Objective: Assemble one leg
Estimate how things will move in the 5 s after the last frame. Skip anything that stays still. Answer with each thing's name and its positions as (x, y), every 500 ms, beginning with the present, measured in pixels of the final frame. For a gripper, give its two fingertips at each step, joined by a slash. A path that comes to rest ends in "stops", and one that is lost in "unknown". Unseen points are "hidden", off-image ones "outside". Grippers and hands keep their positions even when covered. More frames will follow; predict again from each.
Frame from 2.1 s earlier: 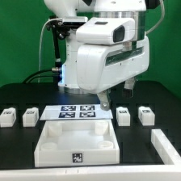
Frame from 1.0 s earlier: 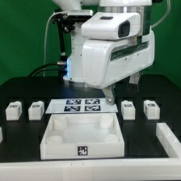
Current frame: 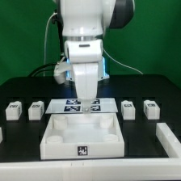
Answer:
white square tabletop: (83, 136) (83, 136) (83, 136) (84, 138) (96, 141) (115, 144) (127, 146) stops
robot gripper: (86, 113)/(86, 99) (85, 125)/(85, 110) (84, 131)/(84, 117) (84, 128)/(84, 121) (94, 128)/(94, 124) (111, 131)/(110, 126) (122, 134)/(120, 129) (122, 137)/(119, 127) (123, 140)/(118, 123) (125, 133)/(122, 117) (137, 111)/(149, 98)

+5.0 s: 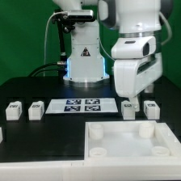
white table leg with markers: (152, 109) (152, 109) (152, 109) (152, 109) (152, 109) (152, 109) (152, 109) (151, 107) (151, 106) (149, 101) (146, 93)
robot gripper: (137, 111)/(149, 98) (135, 109)/(162, 99) (140, 107)/(174, 102) (137, 105)/(171, 102) (136, 105)/(170, 103) (137, 107)/(171, 105) (138, 110)/(170, 108) (140, 109)/(165, 108) (142, 108)/(161, 107) (140, 101)/(158, 100) (136, 91)/(156, 89)

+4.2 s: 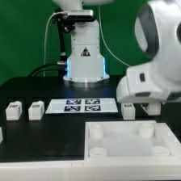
white table leg with markers: (151, 105) (148, 98) (145, 90) (141, 83) (144, 95) (146, 107) (155, 117) (165, 127) (163, 132) (160, 132) (160, 132)
robot gripper: (143, 107)/(159, 106) (139, 97)/(157, 95) (134, 87)/(155, 84) (130, 76)/(153, 73) (131, 88)/(155, 85) (133, 100)/(157, 96) (142, 110)/(166, 106) (151, 120)/(176, 115) (149, 126)/(174, 121) (143, 128)/(179, 121) (140, 130)/(179, 121)

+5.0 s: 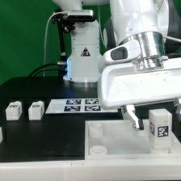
white table leg with markers: (160, 132) (160, 132) (160, 132) (160, 132) (160, 132) (160, 132) (162, 134) (164, 135) (165, 135) (165, 135) (162, 135)
robot gripper: (140, 130)/(179, 121) (141, 128)/(179, 119) (141, 125)/(179, 116) (142, 124)/(179, 116) (145, 128)/(176, 122) (147, 125)/(174, 124) (153, 124)/(172, 130) (155, 122)/(174, 136) (150, 124)/(179, 134) (142, 131)/(179, 130) (143, 133)/(176, 130)

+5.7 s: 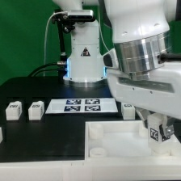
robot gripper: (148, 128)/(167, 136) (151, 128)/(166, 137) (142, 131)/(178, 133) (139, 134)/(179, 129) (144, 133)/(174, 130) (148, 129)/(167, 136) (150, 128)/(165, 141) (146, 128)/(176, 136) (143, 131)/(179, 131) (145, 133)/(178, 131) (150, 131)/(172, 136)

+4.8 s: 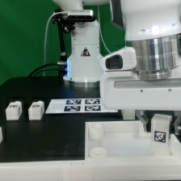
white square tabletop: (127, 146) (127, 146) (127, 146) (127, 146) (127, 146) (127, 146) (127, 145) (127, 142) (126, 143) (125, 145) (125, 146)
robot gripper: (148, 132)/(175, 134) (154, 129)/(167, 139) (150, 128)/(176, 137) (145, 130)/(179, 134) (142, 135)/(179, 130) (149, 134)/(176, 132) (151, 131)/(173, 138) (157, 131)/(168, 141) (160, 122)/(171, 134) (162, 110)/(175, 125) (163, 103)/(177, 120)

